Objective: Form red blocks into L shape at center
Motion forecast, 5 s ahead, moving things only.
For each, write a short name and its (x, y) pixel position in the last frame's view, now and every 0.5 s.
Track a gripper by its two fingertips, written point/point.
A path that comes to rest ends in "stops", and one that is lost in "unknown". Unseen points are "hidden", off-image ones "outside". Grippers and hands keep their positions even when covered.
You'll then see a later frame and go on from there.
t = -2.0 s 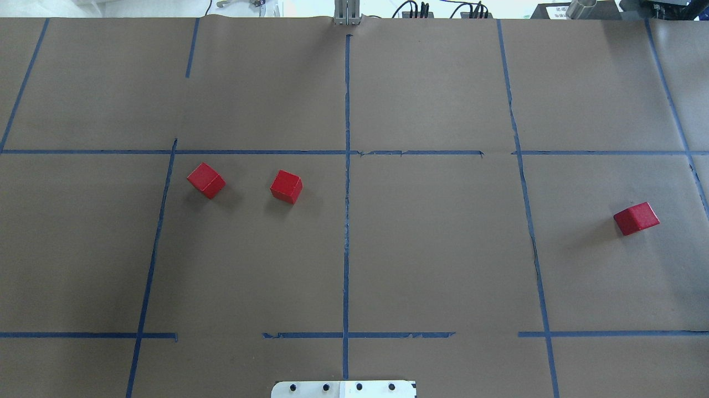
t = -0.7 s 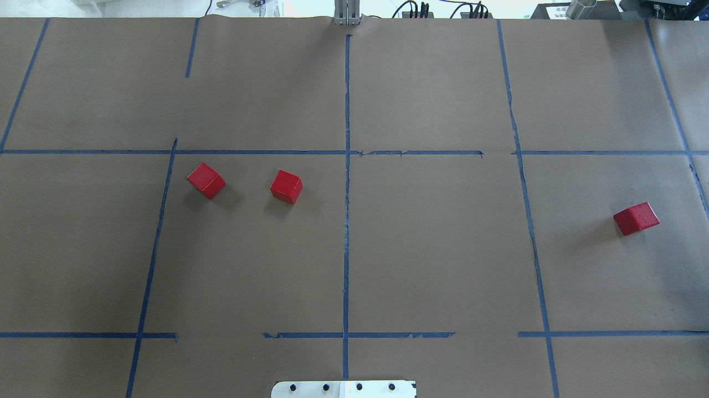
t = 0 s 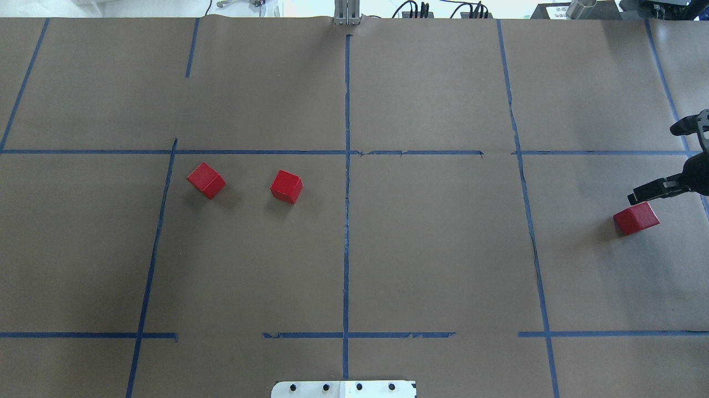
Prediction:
red cube: (636, 219) (636, 219) (636, 219) (634, 218) (597, 214) (479, 214) (386, 219) (342, 222) (344, 230) (344, 238) (342, 242)
robot's right gripper: (631, 201)/(668, 193) (619, 214)/(654, 202) (625, 223)/(658, 207) (624, 223)/(647, 212) (590, 214)/(609, 206) (457, 214)/(480, 210) (350, 216)/(376, 216) (323, 218)/(349, 219) (334, 229)/(358, 230) (332, 237)/(356, 238) (329, 240)/(360, 241)

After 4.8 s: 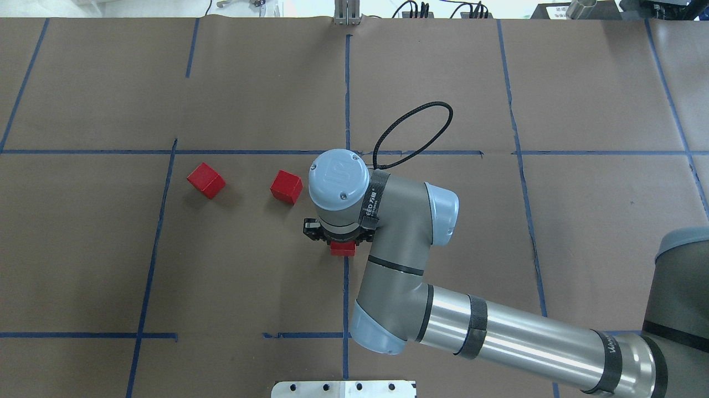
robot's left gripper: outside outside outside (83, 155)/(116, 169) (182, 168)/(213, 193) (233, 159)/(268, 178) (254, 172)/(290, 188) (261, 175)/(297, 190) (265, 177)/(300, 191) (271, 180)/(304, 193) (289, 184)/(311, 190)
robot's right gripper: (331, 240)/(356, 240) (323, 236)/(363, 238) (339, 204)/(386, 208) (397, 205)/(445, 210) (415, 196)/(464, 204) (432, 185)/(480, 192) (443, 189)/(491, 196) (447, 191)/(495, 198) stops

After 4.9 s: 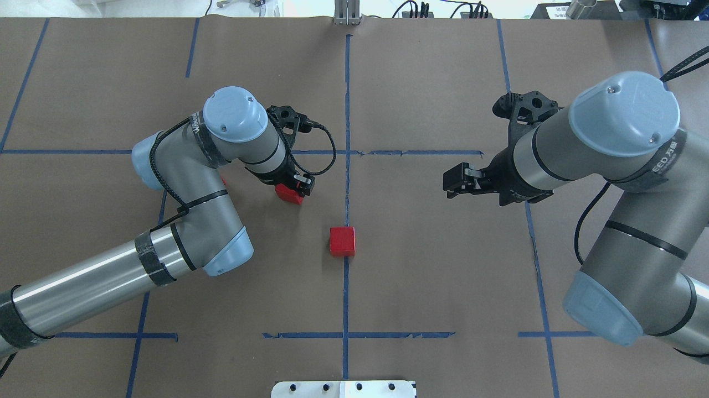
red cube: (290, 190) (321, 187) (333, 203) (343, 216) stops
robot's left gripper: (287, 185)/(308, 191) (311, 186)/(335, 188) (326, 209)/(350, 208) (333, 221)/(357, 219) (332, 222)/(357, 220) (327, 219)/(368, 217) (312, 213)/(356, 211) (240, 190)/(284, 191) (193, 183)/(237, 174) (179, 187)/(219, 166) (189, 186)/(222, 161)

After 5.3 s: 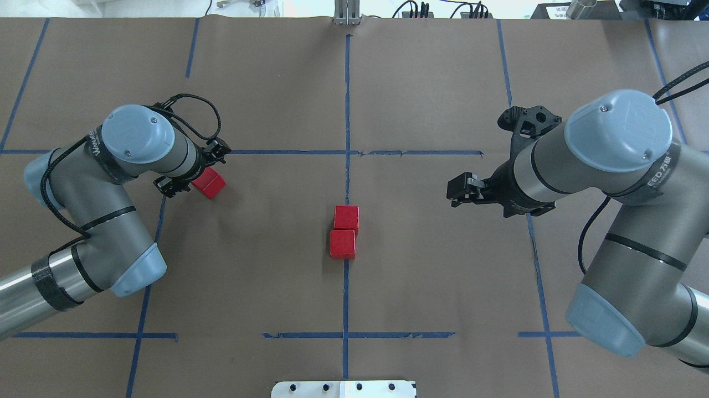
red cube: (208, 182) (213, 180) (220, 178) (262, 185) (291, 207) (301, 212) (311, 217) (317, 218) (320, 217) stops
robot's left gripper: (189, 186)/(221, 161) (192, 188)/(220, 166) (213, 179)/(231, 163) (254, 194)/(265, 173) (284, 221)/(288, 196) (307, 235)/(309, 211) (312, 235)/(313, 211) (316, 231)/(317, 207) (317, 229)/(317, 205) stops
robot's right gripper: (455, 202)/(502, 212) (455, 202)/(502, 211) (464, 203)/(511, 212) (481, 199)/(528, 210) stops

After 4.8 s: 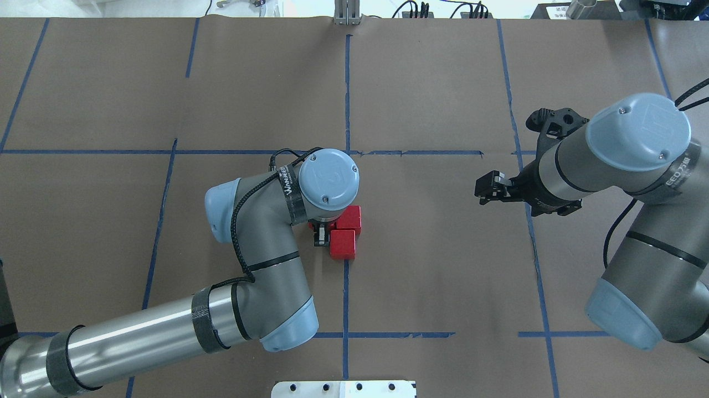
robot's left gripper: (320, 228)/(321, 204) (320, 236)/(322, 195) (313, 232)/(319, 190) (241, 219)/(266, 181) (129, 200)/(173, 175) outside/(53, 153) outside outside outside outside outside
robot's right gripper: (483, 200)/(530, 211) (483, 200)/(529, 211) (484, 199)/(531, 210) (511, 180)/(558, 191) (573, 152)/(621, 164) (642, 129)/(689, 137) outside outside outside outside outside

